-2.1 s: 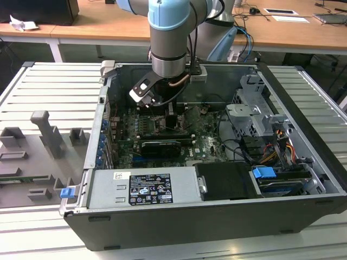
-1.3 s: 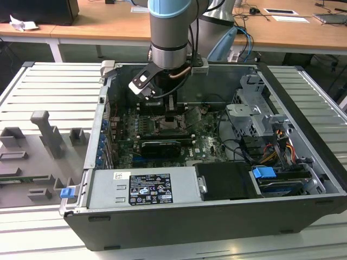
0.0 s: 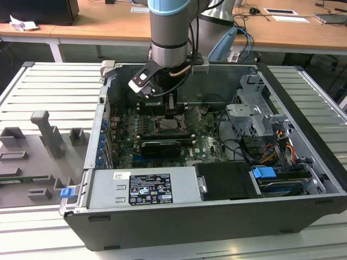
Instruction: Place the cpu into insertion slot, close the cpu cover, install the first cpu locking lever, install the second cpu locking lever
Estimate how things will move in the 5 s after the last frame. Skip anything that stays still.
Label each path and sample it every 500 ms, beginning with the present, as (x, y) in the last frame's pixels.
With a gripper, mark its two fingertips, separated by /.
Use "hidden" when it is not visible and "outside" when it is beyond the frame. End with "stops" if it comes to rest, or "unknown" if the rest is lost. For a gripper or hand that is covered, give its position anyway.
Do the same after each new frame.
gripper: (170, 120)/(170, 120) (170, 120)/(170, 120) (170, 119)/(170, 119) (170, 119)/(170, 118) (170, 118)/(170, 118) (172, 117)/(172, 117) (172, 115)/(172, 115) (176, 112)/(176, 112) (176, 111)/(176, 110) (177, 111)/(176, 111) (179, 111)/(179, 111)

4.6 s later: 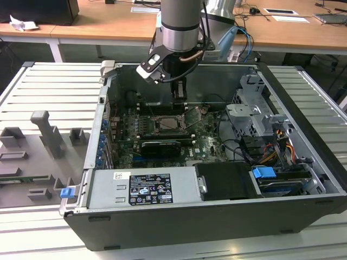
gripper: (177, 111)/(177, 111) (179, 111)/(179, 111) (181, 111)/(181, 110) (182, 111)/(182, 110) (184, 111)/(184, 110) (186, 111)/(186, 110) (188, 111)/(188, 110) (190, 111)/(190, 111) (193, 111)/(193, 111) (198, 111)/(198, 111) (202, 112)/(202, 111)

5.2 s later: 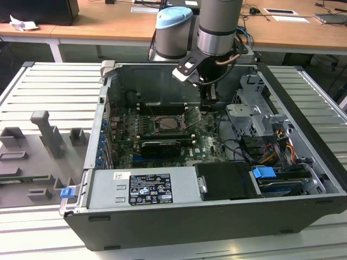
metal CPU socket cover: (191, 118) (191, 118) (191, 117) (189, 116) (187, 116) (186, 115) (185, 115) (184, 115) (183, 114) stops
gripper: (203, 112)/(203, 112) (206, 112)/(206, 112) (207, 114)/(207, 114) (204, 115)/(204, 115) (198, 115)/(198, 114) (194, 115)/(194, 115) (193, 115)/(193, 115) (193, 115)/(193, 115) (192, 115)/(192, 115) stops

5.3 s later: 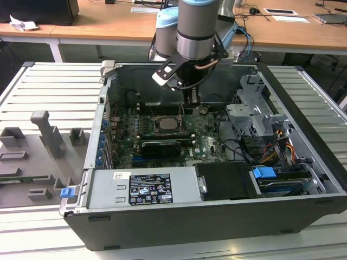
metal CPU socket cover: (180, 114) (172, 121) (169, 123) stops
gripper: (188, 115)/(188, 115) (186, 115)/(185, 115) (183, 115)/(183, 115) (180, 117)/(180, 117) (175, 117)/(175, 117) (172, 117)/(172, 117) (170, 117)/(170, 117) (169, 117)/(169, 117) (169, 116)/(169, 116) (169, 113)/(169, 113) (169, 107)/(169, 107)

